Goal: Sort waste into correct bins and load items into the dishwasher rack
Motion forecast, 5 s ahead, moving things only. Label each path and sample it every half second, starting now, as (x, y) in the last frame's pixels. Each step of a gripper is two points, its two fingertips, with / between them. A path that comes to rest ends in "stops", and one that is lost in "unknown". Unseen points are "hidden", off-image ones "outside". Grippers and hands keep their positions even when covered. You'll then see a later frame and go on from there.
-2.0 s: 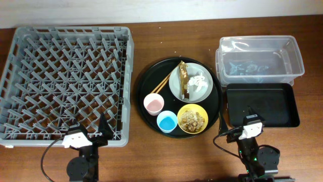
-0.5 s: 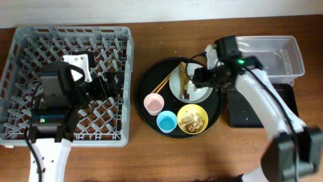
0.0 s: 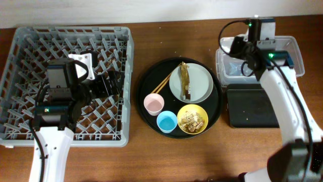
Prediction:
gold wrapper: (186, 81) (186, 80) (234, 65) (234, 64) (234, 63) hidden hidden hidden hidden hidden (234, 63)
blue cup: (167, 122) (167, 122) (167, 122) (169, 115) (171, 109) (165, 85) (163, 84) (148, 92) (102, 111) (66, 128) (65, 129)
pink cup: (154, 104) (154, 104) (154, 104) (154, 104) (154, 104) (154, 104) (154, 104) (154, 104) (154, 104) (155, 104) (160, 102)
robot's left gripper: (100, 79)/(123, 75) (100, 79)/(123, 75) (100, 79)/(123, 75) (102, 85)/(124, 80) (121, 80)/(137, 77) (158, 89)/(156, 93) (167, 84)/(169, 92) (166, 82)/(167, 87) (41, 123)/(54, 107) (60, 130)/(76, 109) (100, 80)/(117, 73)
robot's right gripper: (238, 45)/(239, 46) (184, 84)/(191, 83) (241, 52)/(248, 59) (175, 112)/(185, 110) (179, 109)/(180, 109) (171, 80)/(171, 80) (169, 80)/(169, 80) (173, 78)/(174, 72) (183, 93)/(197, 92) (183, 95)/(197, 94) (166, 100)/(166, 100)

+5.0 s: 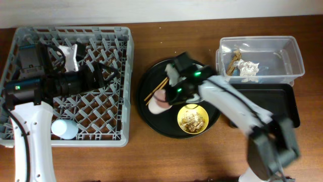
pink cup: (160, 102) (146, 92) (74, 105) (35, 123) (34, 127) (38, 126) stops
yellow bowl: (193, 119) (193, 119) (193, 119) (193, 119) (193, 119) (193, 119) (195, 118) (208, 110) (243, 95) (250, 92) (206, 114)
food scraps: (192, 121) (192, 121) (192, 121) (192, 121) (192, 121) (192, 121) (194, 120) (209, 115) (245, 114) (251, 113) (251, 110)
robot's left gripper: (100, 80)/(117, 73) (174, 89)/(174, 98) (146, 79)/(155, 79) (35, 133)/(45, 117) (41, 136)/(48, 120) (32, 118)/(43, 94) (104, 76)/(131, 79) stops
robot's right gripper: (166, 100)/(166, 100) (177, 77)/(177, 77) (184, 68)/(186, 61) (170, 97)/(183, 93) (170, 97)/(184, 92) (174, 94)/(189, 90) (172, 121)/(181, 119) (199, 103)/(199, 103) (245, 94)/(245, 94) (246, 91)/(246, 91) (204, 109)/(204, 109)

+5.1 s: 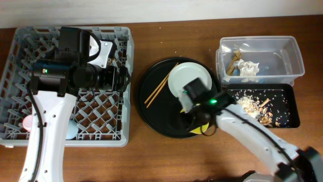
yellow bowl: (194, 120) (185, 120) (185, 120) (185, 120) (185, 120) (185, 120) (188, 118) stops
wooden chopstick: (161, 83) (161, 83) (161, 83) (161, 83) (160, 82) (159, 81) (121, 72) (118, 81) (119, 84) stops
wooden chopstick: (163, 86) (163, 86) (163, 86) (163, 86) (163, 86) (163, 86) (162, 86) (161, 86) (158, 86) (138, 86) (119, 86)
robot's left gripper: (103, 76)/(130, 79) (108, 73)/(134, 77) (109, 72)/(135, 76) (110, 72)/(135, 75) (137, 72)/(155, 77) (155, 81)/(161, 84) (138, 69)/(138, 69) (115, 73)/(127, 73) (157, 92)/(164, 95) (121, 70)/(121, 70) (144, 80)/(157, 81)
robot's right gripper: (183, 125)/(184, 124) (167, 110)/(172, 107) (226, 120)/(258, 105) (236, 107)/(264, 109) stops

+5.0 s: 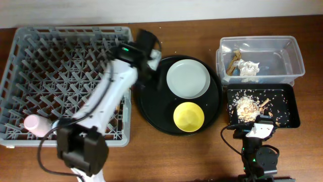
yellow bowl: (189, 117) (164, 95) (131, 88) (96, 85) hidden (89, 93) (89, 93) (89, 93) hidden (89, 93) (89, 93)
pale grey plate: (188, 79) (188, 79) (188, 79) (188, 79) (188, 79) (185, 78) (131, 76) (59, 81) stops
robot's left gripper: (144, 80)/(157, 81) (172, 115)/(172, 115) (58, 78)/(58, 78) (61, 84)/(61, 84) (123, 92)/(138, 91) (171, 86)/(173, 86) (16, 54)/(16, 54) (34, 76)/(38, 75) (92, 73)/(125, 78) (81, 93)/(114, 97) (93, 115)/(120, 118)

